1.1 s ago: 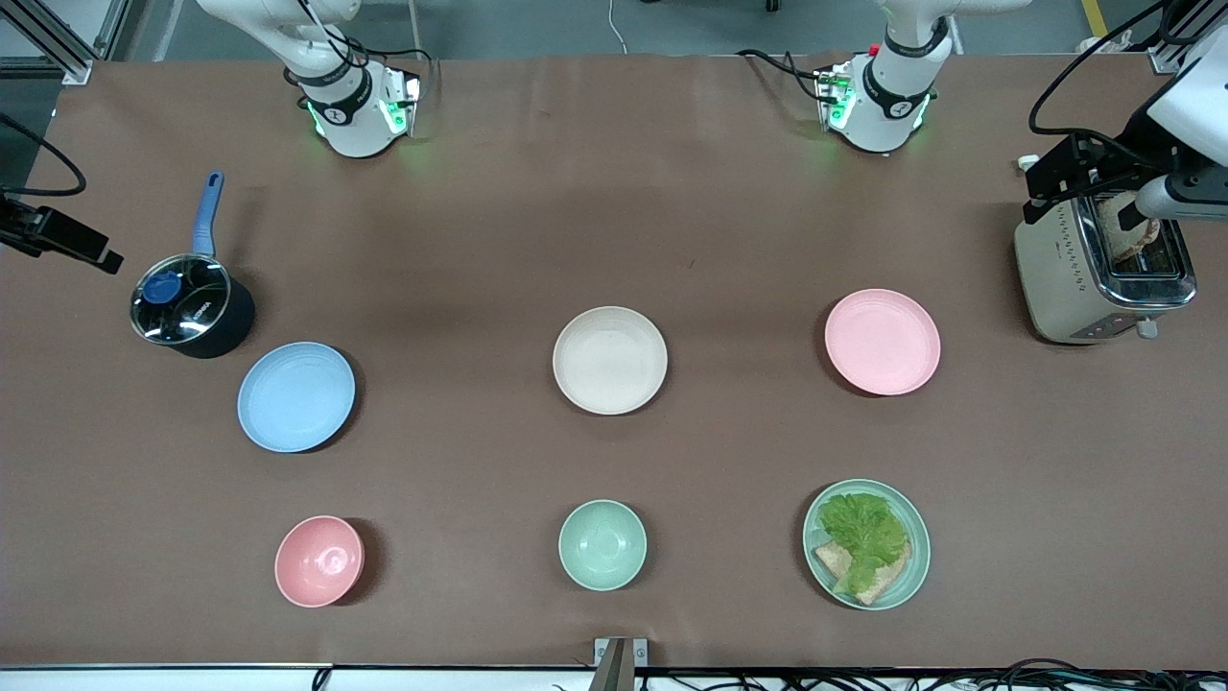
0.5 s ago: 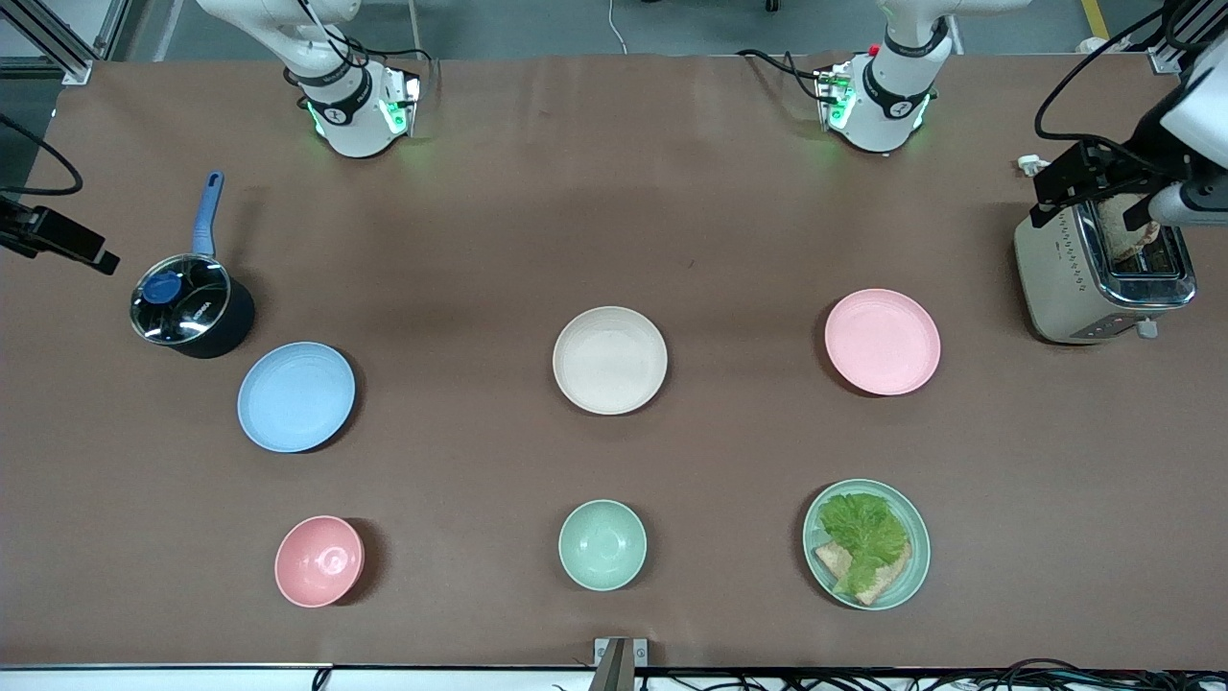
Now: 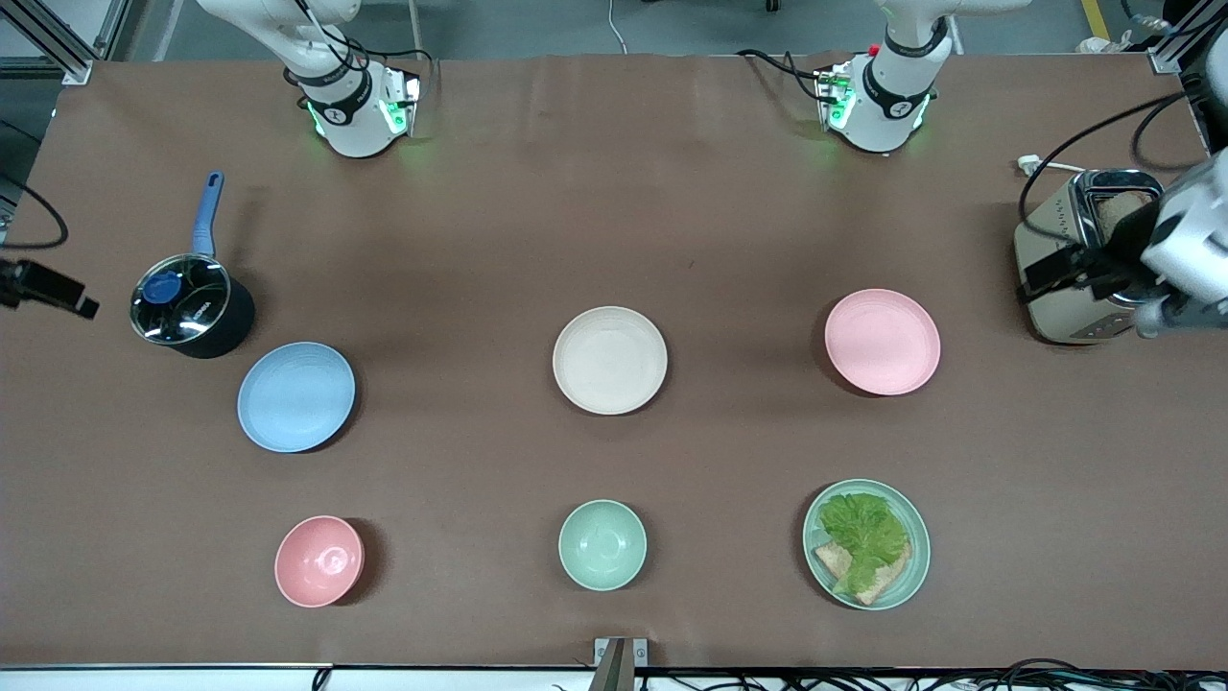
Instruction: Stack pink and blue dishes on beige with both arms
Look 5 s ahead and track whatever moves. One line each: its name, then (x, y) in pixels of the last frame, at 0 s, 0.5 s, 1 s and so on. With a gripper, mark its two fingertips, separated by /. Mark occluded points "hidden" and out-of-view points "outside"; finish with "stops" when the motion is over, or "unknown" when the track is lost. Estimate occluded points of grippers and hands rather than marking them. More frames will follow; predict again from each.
pink plate: (883, 342) (883, 342) (883, 342) (883, 343) (836, 344) (748, 345) (659, 345) (625, 348) (618, 352) stops
blue plate: (295, 397) (295, 397) (295, 397) (295, 397) (280, 394) (252, 388) (223, 382) (295, 370) (420, 356) (544, 341) (599, 349)
robot's left gripper: (1024, 296)/(1091, 292) (945, 338)/(998, 341) (918, 332)/(956, 339) (922, 343)/(938, 346) (933, 354)/(935, 354) (838, 347)/(840, 348) (705, 341)/(707, 342) (667, 355)/(669, 354) (656, 352)/(686, 351) (775, 360)/(835, 361) (949, 334)/(1025, 334)
robot's right gripper: (23, 301)/(94, 311) (110, 367)/(158, 367) (185, 401)/(221, 400) (232, 394)/(257, 392) (252, 387)/(266, 386) (241, 389)/(243, 389) (160, 370)/(161, 370) (203, 353)/(205, 353) (334, 314)/(337, 315) (484, 314)/(486, 315) (568, 330)/(570, 330)

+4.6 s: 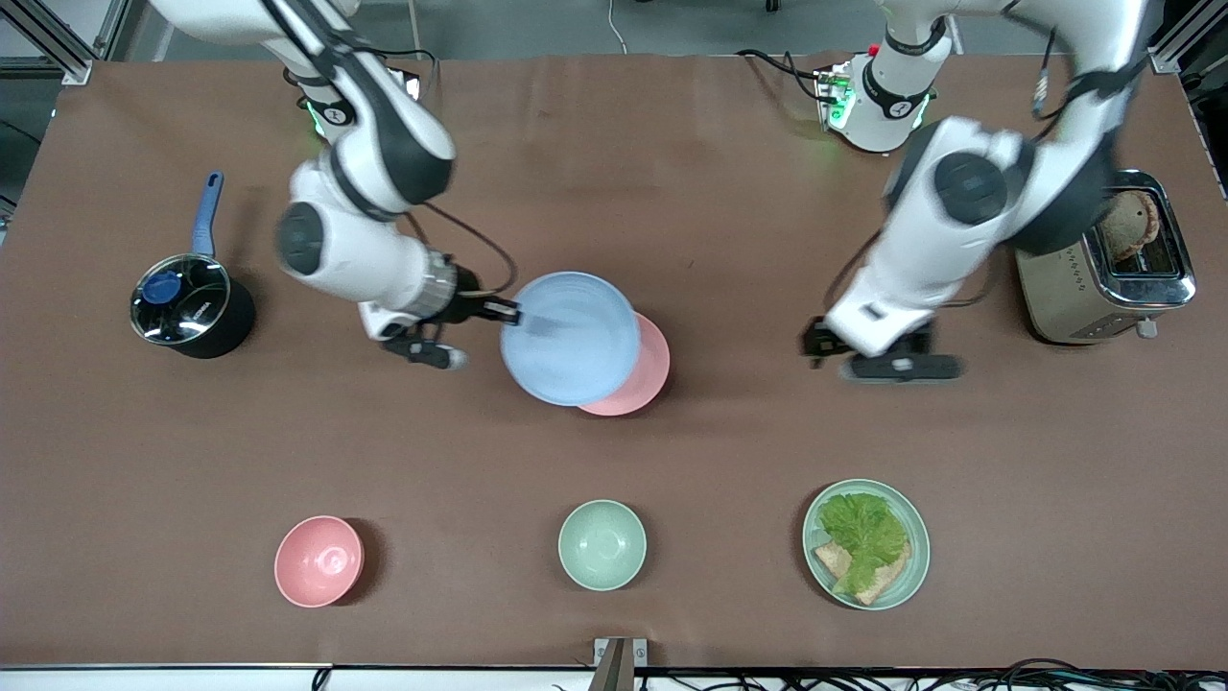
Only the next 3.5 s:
blue plate: (570, 338) (606, 351) (620, 355) (613, 351) stops
robot's left gripper: (815, 362)/(879, 363) (977, 317)/(1057, 318) (1084, 217)/(1176, 220) (1105, 225)/(1194, 227) (1097, 225)/(1184, 227) (1077, 227)/(1164, 229) stops
robot's right gripper: (513, 317)/(515, 318) (571, 333)/(573, 334) (573, 333)/(575, 334) (563, 331)/(565, 332) (553, 329)/(561, 331) (480, 329)/(523, 337) (222, 294)/(278, 316) outside/(71, 247)

